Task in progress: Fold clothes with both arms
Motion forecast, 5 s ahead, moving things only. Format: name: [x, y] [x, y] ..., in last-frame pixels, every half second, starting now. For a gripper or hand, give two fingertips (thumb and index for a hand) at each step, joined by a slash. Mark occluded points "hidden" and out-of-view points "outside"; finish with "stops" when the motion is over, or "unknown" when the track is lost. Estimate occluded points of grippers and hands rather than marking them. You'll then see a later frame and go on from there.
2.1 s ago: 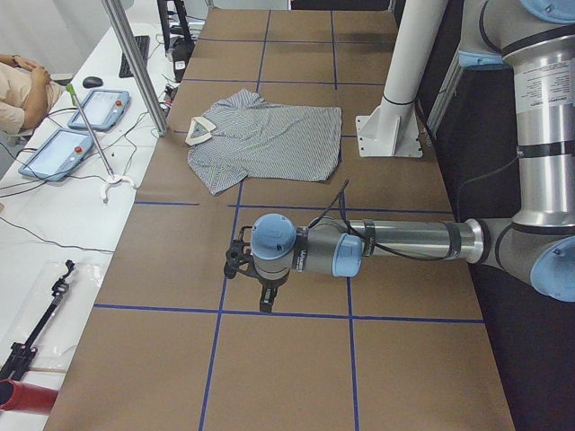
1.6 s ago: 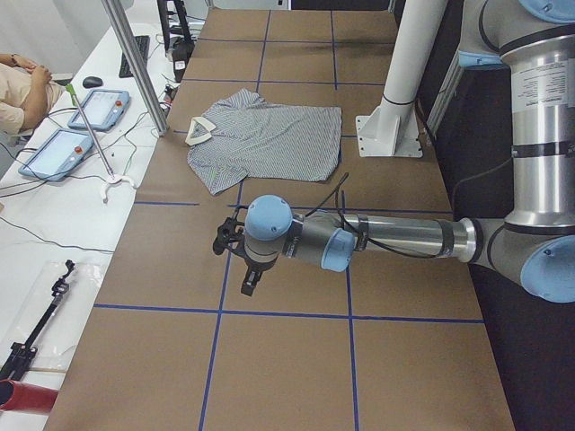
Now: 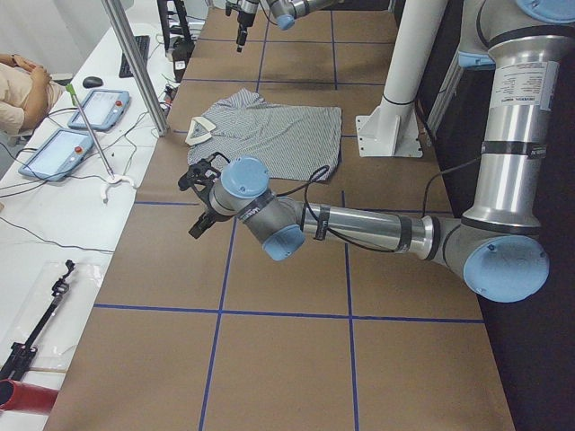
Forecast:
robot's right gripper: [241, 49]/[240, 42] [241, 78]/[241, 71] [243, 89]/[244, 84] [245, 92]/[245, 87] [245, 93]/[245, 90] [243, 90]/[243, 90] [238, 91]/[238, 91] [235, 107]/[235, 107] [237, 114]/[237, 114] [234, 115]/[236, 110] [229, 103]/[232, 91]

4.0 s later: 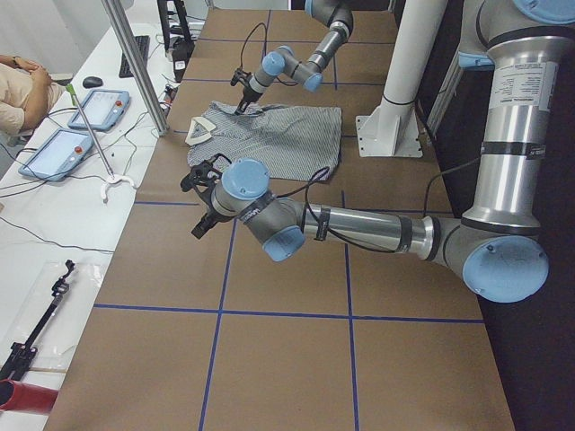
robot's left gripper: [200, 230]/[222, 208] [200, 230]/[222, 208] [203, 227]/[223, 204] [203, 213]/[216, 190] [207, 200]/[213, 182] [205, 199]/[209, 185] [210, 200]/[214, 187] [212, 198]/[215, 187] [215, 192]/[216, 188] [214, 170]/[214, 170] [220, 146]/[220, 146]
robot's right gripper: [237, 114]/[237, 114] [234, 115]/[236, 110] [229, 105]/[232, 94] [236, 63]/[236, 55] [243, 46]/[240, 38] stops

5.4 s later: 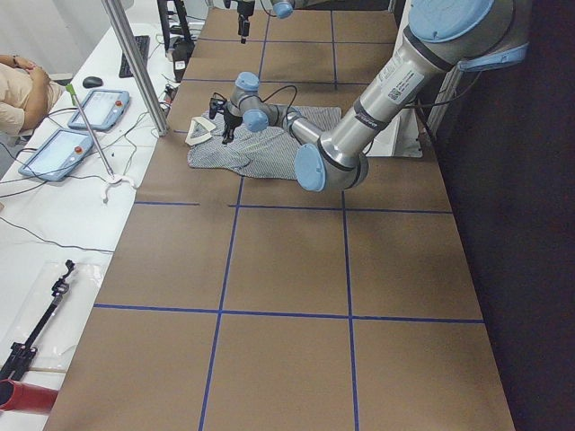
robot's left gripper: [225, 143]/[225, 139] [233, 142]/[236, 125] [253, 142]/[258, 124] [286, 154]/[289, 135] [312, 173]/[312, 155] [321, 182]/[321, 166] [327, 182]/[327, 167] [327, 177]/[327, 170] [327, 172]/[327, 171] stops
robot's right gripper: [244, 45]/[241, 37] [248, 53]/[247, 46] [275, 81]/[276, 74] [313, 102]/[316, 95] [325, 106]/[328, 98] [327, 106]/[329, 99] [327, 106]/[329, 99] [327, 107]/[329, 99] [331, 112]/[333, 104] [332, 113]/[333, 109] [333, 110]/[333, 110]

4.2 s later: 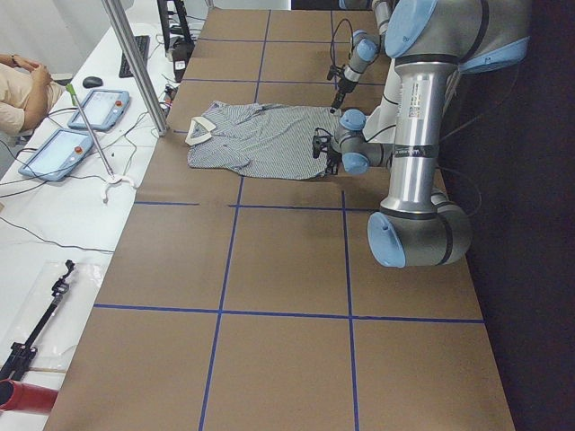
striped polo shirt with cream collar: [265, 141] [265, 140] [264, 139] [264, 138] [264, 138] [264, 138] [264, 138] [269, 135] [279, 130] [278, 134] [267, 139]
robot's left gripper: [327, 171]/[327, 171] [327, 170]/[327, 170] [327, 164]/[327, 164] [330, 159]/[330, 159] [330, 161]/[330, 161] [331, 161]/[331, 161] [331, 161]/[331, 161] [331, 158]/[331, 158] [341, 136]/[341, 136] [338, 117]/[338, 116] [289, 125]/[289, 125]
robot's right gripper: [332, 114]/[334, 106] [333, 111]/[333, 110] [333, 104]/[333, 104] [338, 102]/[338, 102] [339, 110]/[340, 107] [336, 111]/[337, 108] [336, 112]/[336, 109] [333, 103]/[333, 103] [340, 74]/[340, 74] [335, 66]/[335, 65] [296, 69]/[296, 69]

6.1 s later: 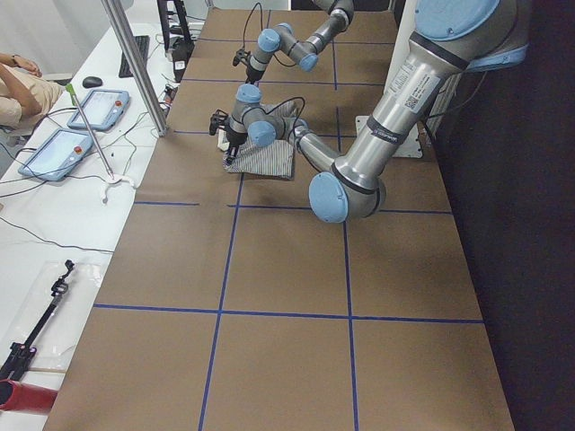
striped polo shirt with cream collar: [259, 140] [259, 139] [259, 139] [259, 139] [259, 139] [258, 140] [257, 142] [253, 146] [238, 158] [224, 169] [223, 170]
hand on the left: [35, 66]/[41, 75] [37, 65]/[44, 73] [51, 65]/[58, 71] [63, 65]/[71, 70] outside outside outside outside outside outside outside
hand on the right: outside outside outside [67, 63]/[77, 64] [83, 72]/[93, 76] [91, 77]/[102, 82] stops
robot's left gripper: [230, 161]/[230, 161] [229, 168]/[230, 166] [235, 166]/[240, 151] [262, 176]/[266, 158] [279, 176]/[280, 168] [285, 176]/[285, 168] [287, 173]/[287, 173] [265, 181]/[265, 181] [208, 190]/[209, 190] [174, 193]/[174, 192] [174, 196]/[184, 182]
robot's right gripper: [246, 95]/[246, 94] [246, 100]/[247, 98] [242, 95]/[245, 84] [243, 86]/[244, 74] [244, 85]/[245, 74] [244, 85]/[245, 74] [244, 85]/[245, 74] [244, 85]/[245, 74] [244, 85]/[246, 74] [243, 85]/[245, 73] [236, 97]/[241, 89]

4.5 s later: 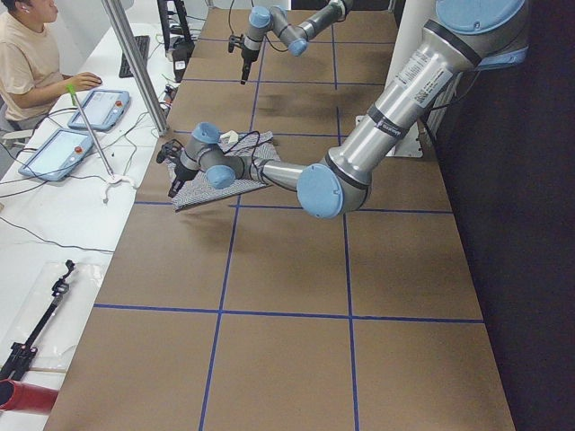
striped polo shirt with cream collar: [223, 170] [223, 170] [223, 170] [223, 169] [225, 166] [230, 162] [245, 148] [260, 134] stops
robot's left gripper: [173, 194]/[174, 193] [174, 196]/[184, 182] [175, 195]/[186, 180] [175, 195]/[187, 180] [175, 194]/[187, 179] [177, 194]/[189, 178] [179, 192]/[190, 177] stops
robot's right gripper: [243, 85]/[245, 73] [235, 99]/[240, 91] [227, 126]/[234, 121] [231, 135]/[236, 131] [232, 134]/[234, 133] [241, 125]/[242, 125] [263, 116]/[264, 115] [277, 107]/[277, 107] [281, 107]/[282, 104] [287, 104]/[289, 95] [301, 112]/[299, 97]

